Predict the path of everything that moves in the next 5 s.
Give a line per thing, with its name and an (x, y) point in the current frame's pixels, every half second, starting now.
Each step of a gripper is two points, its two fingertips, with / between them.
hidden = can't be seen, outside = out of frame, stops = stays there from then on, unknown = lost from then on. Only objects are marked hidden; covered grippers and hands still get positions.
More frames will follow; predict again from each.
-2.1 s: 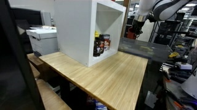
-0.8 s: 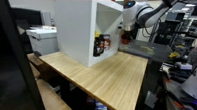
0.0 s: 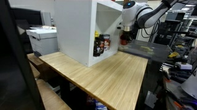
red mug: (124, 40) (124, 41) (124, 43) (124, 45) (124, 46) (124, 46) (124, 46) (124, 47) (123, 49) (124, 50) (125, 50)
gripper: (127, 42)/(127, 42) (127, 42)/(127, 43) (127, 45)/(128, 45) (127, 47)/(128, 47) (127, 47)/(128, 47) (127, 47)/(128, 47) (127, 47)/(128, 47) (127, 47)/(128, 47) (126, 46)/(129, 47) stops

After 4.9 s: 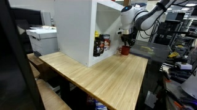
gripper: (126, 45)/(130, 48) (124, 44)/(130, 48) (123, 45)/(129, 49) (122, 46)/(127, 51) (121, 45)/(125, 51) (121, 46)/(125, 52) (120, 47)/(125, 53) (120, 47)/(125, 53) (120, 48)/(124, 53) (116, 50)/(119, 56) (114, 50)/(117, 57)

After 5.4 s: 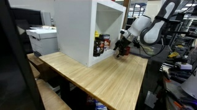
gripper: (114, 50)/(117, 57) (114, 50)/(117, 57) (114, 51)/(117, 57) (113, 51)/(116, 58) (110, 51)/(112, 58) (103, 47)/(104, 52) (100, 43)/(100, 47) (100, 43)/(100, 47) (99, 45)/(99, 48) stops

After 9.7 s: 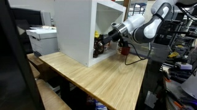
gripper: (97, 47)/(97, 47) (96, 48)/(96, 47) (96, 47)/(96, 45) (96, 46)/(95, 43) (97, 47)/(95, 44) (97, 48)/(95, 45) (97, 50)/(96, 46) stops

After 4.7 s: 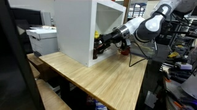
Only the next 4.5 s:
gripper: (97, 51)/(96, 46) (97, 51)/(96, 46) (97, 51)/(96, 46) (98, 51)/(96, 46) (99, 54)/(96, 49) (100, 57)/(94, 52) (100, 59)/(93, 53) (102, 62)/(94, 56) (105, 61)/(97, 56) (107, 62)/(98, 59)

